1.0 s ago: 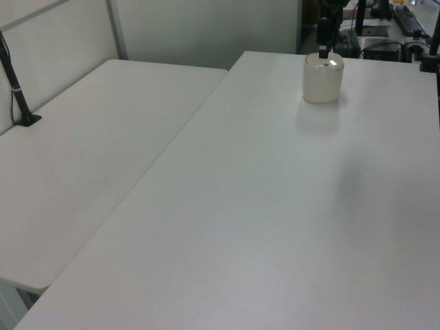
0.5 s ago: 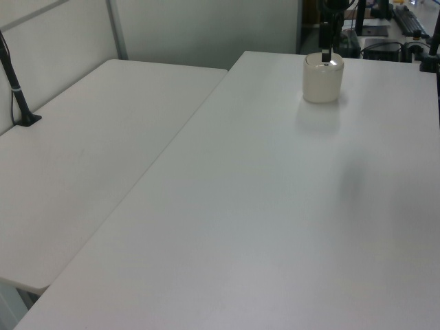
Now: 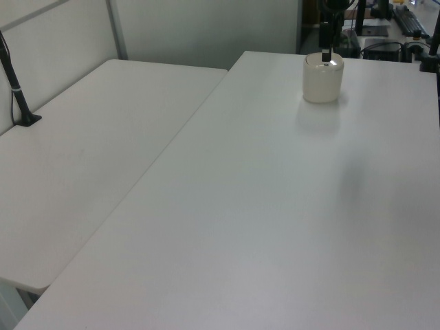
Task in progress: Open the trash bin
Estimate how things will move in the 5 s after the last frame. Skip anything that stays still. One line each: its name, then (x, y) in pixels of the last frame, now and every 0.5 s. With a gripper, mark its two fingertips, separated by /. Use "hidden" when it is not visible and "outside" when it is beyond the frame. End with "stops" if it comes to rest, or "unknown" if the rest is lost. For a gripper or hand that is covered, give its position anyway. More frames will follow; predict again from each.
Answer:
gripper: (335, 47)/(327, 62) (335, 47)/(327, 62) (334, 49)/(327, 62) (332, 56)/(329, 62) (332, 58)/(330, 62) (332, 60)/(330, 65) (334, 66)/(332, 71) (336, 56)/(330, 70) (336, 54)/(330, 70) (336, 52)/(329, 67) (334, 57)/(332, 60)

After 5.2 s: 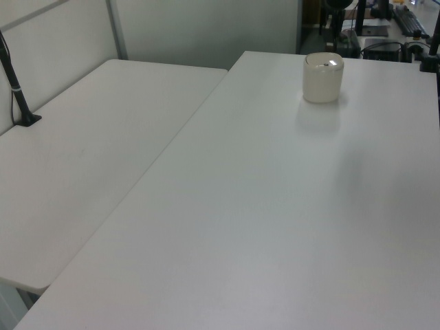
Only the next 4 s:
small cream trash bin with lid: (323, 78) (323, 78) (323, 78) (323, 78) (323, 78) (323, 74) (323, 69) stops
gripper: (332, 52)/(331, 54) (336, 40)/(335, 41) (333, 43)/(332, 44) (328, 56)/(326, 57) (327, 61)/(326, 62) (327, 52)/(326, 53) (324, 34)/(323, 35) (321, 49)/(320, 51) (325, 53)/(321, 61)

